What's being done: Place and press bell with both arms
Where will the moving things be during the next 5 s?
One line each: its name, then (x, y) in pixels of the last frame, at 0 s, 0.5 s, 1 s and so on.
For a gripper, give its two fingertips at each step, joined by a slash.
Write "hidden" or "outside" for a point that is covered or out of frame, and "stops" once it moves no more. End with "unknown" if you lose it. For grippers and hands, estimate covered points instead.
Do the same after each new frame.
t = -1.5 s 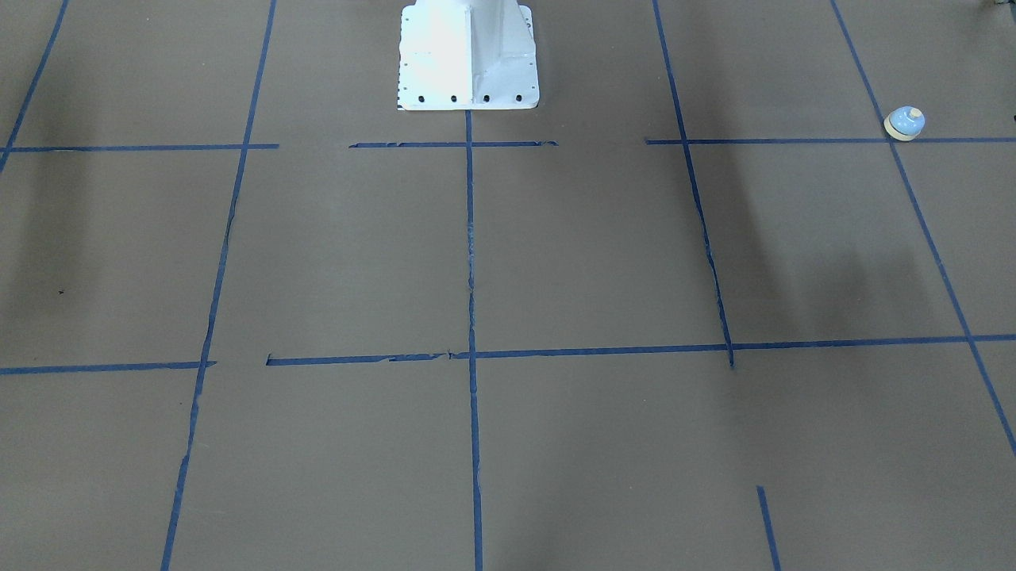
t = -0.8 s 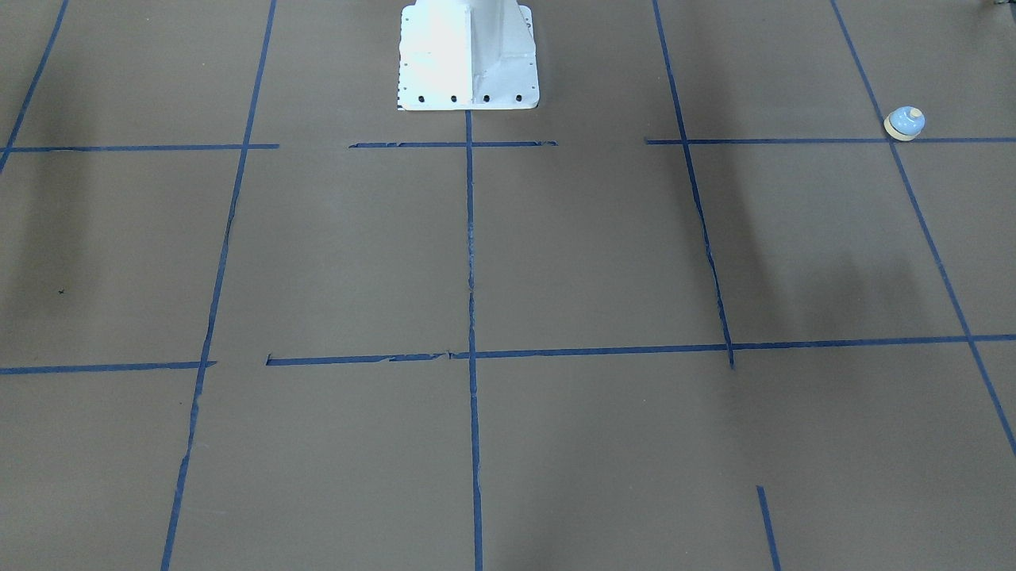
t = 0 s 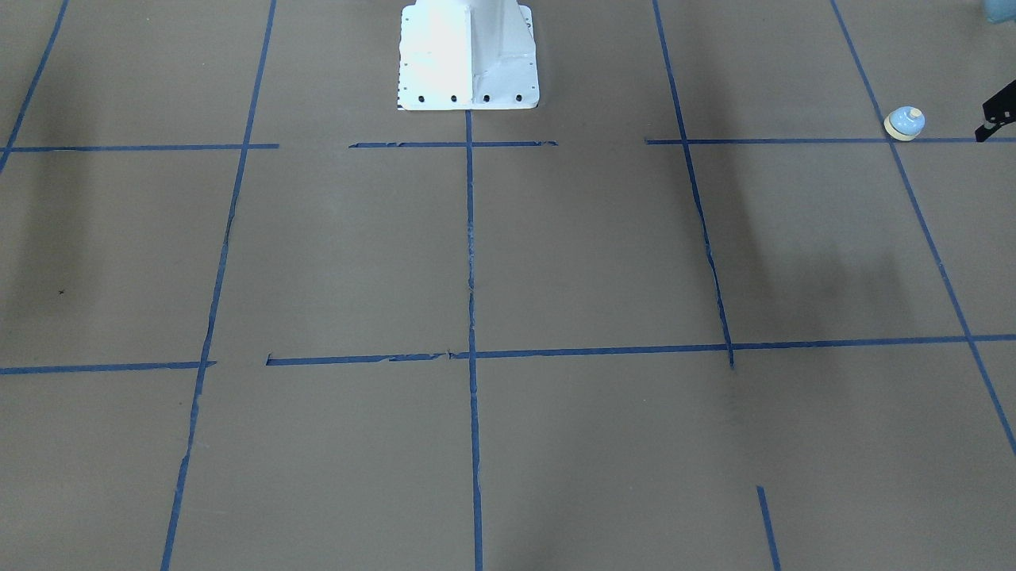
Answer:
small light-blue bell: (905, 124) (905, 124) (905, 124) (905, 124) (905, 124) (905, 124) (901, 128) (891, 161) (879, 208) (837, 259) (735, 317)
robot's left gripper: outside/(981, 140) (991, 143)/(939, 139) (933, 143)/(889, 134) (919, 133)/(877, 124) (920, 130)/(877, 121) (918, 131)/(879, 123) (908, 134)/(877, 126) (922, 156)/(889, 147) (912, 204)/(875, 197) (874, 260)/(832, 254) (761, 313)/(717, 313)

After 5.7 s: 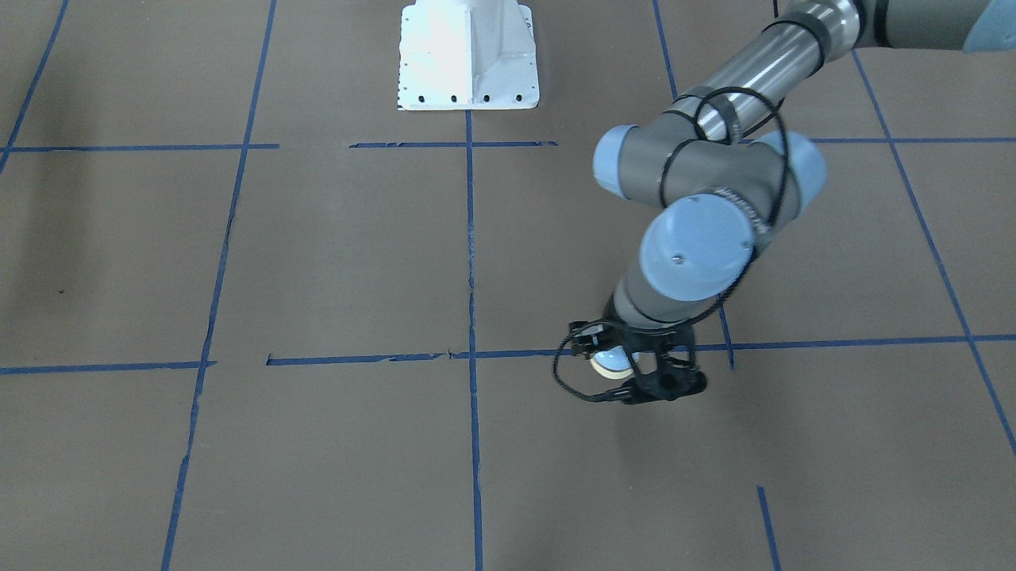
small light-blue bell: (613, 358) (508, 350) (474, 344) stops
robot's left gripper: (570, 358)/(526, 368) (496, 349)/(454, 358) (493, 344)/(452, 353) (490, 337)/(449, 344) (496, 334)/(452, 341) (506, 325)/(445, 335) (625, 316)/(559, 319) (825, 306)/(756, 300) outside/(959, 242) outside outside

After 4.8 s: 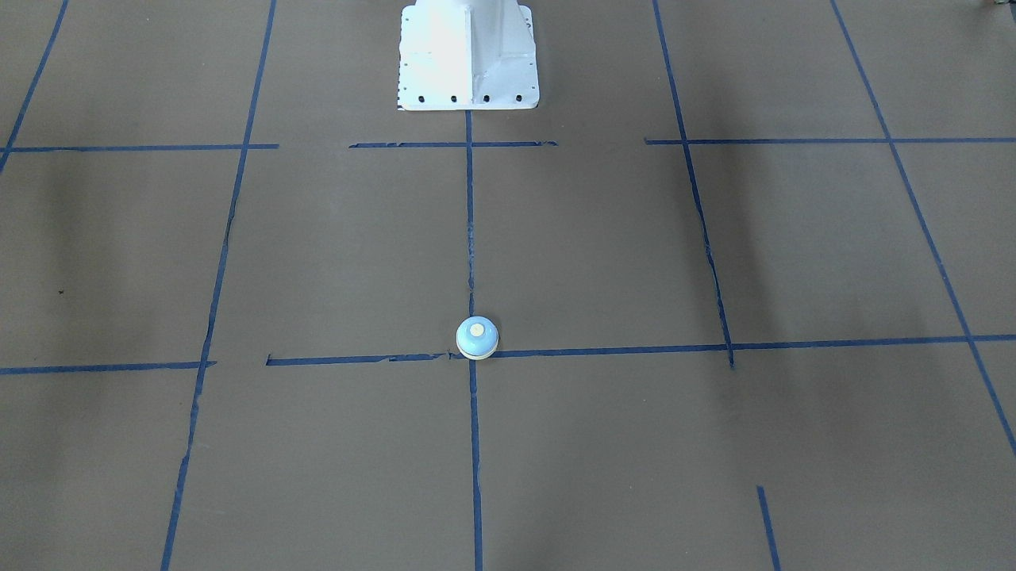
robot's right gripper: outside (143, 248)/(66, 271) (365, 261)/(295, 272) (494, 310)/(442, 315) (486, 335)/(484, 336) (475, 332)/(475, 332) (473, 332)/(473, 332) (475, 333)/(475, 333) (483, 335)/(479, 335) (409, 353)/(355, 361) (180, 344)/(107, 367)

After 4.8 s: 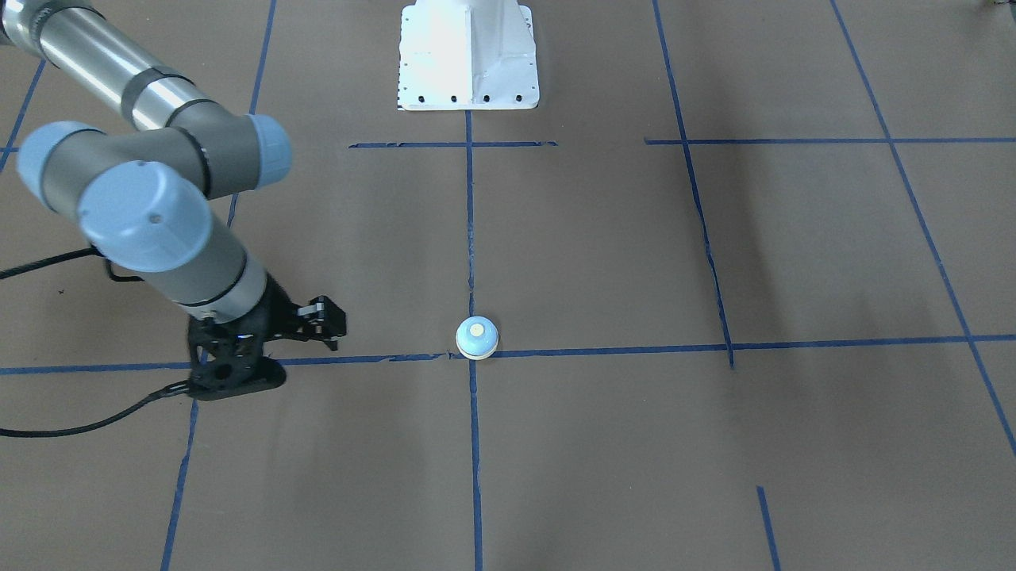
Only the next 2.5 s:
robot's right gripper: (266, 353)/(195, 371) outside outside outside outside outside

